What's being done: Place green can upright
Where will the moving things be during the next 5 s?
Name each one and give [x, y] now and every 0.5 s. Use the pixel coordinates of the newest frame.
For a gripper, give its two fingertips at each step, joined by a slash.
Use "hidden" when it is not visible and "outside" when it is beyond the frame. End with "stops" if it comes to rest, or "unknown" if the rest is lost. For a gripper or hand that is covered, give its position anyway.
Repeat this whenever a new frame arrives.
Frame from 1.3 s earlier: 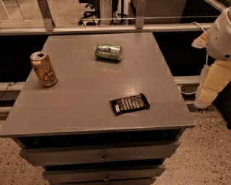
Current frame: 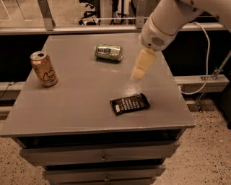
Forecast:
robot gripper: [134, 79]/[140, 37] [125, 76]/[133, 38] [115, 72]/[126, 38] [107, 61]/[118, 36] [99, 51]/[110, 33] [97, 55]/[107, 37] [95, 59]/[104, 40] [99, 62]/[104, 43] [101, 62]/[105, 44] [103, 59]/[106, 44] [105, 57]/[107, 45]

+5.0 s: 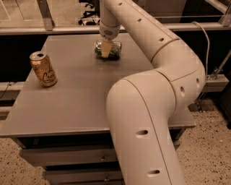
green can: [108, 49] [108, 43] [109, 37] [112, 33] [118, 34] [123, 35] [128, 41] [130, 48] [132, 51] stops
robot gripper: [105, 57]/[107, 45] [103, 51]/[106, 39] [103, 44]/[107, 33] [105, 40]/[110, 28] [111, 39]/[115, 28] [116, 39]/[121, 28] [121, 44]/[126, 34] [124, 51]/[128, 40] [127, 55]/[131, 44] [131, 61]/[134, 43] [135, 66]/[138, 42]

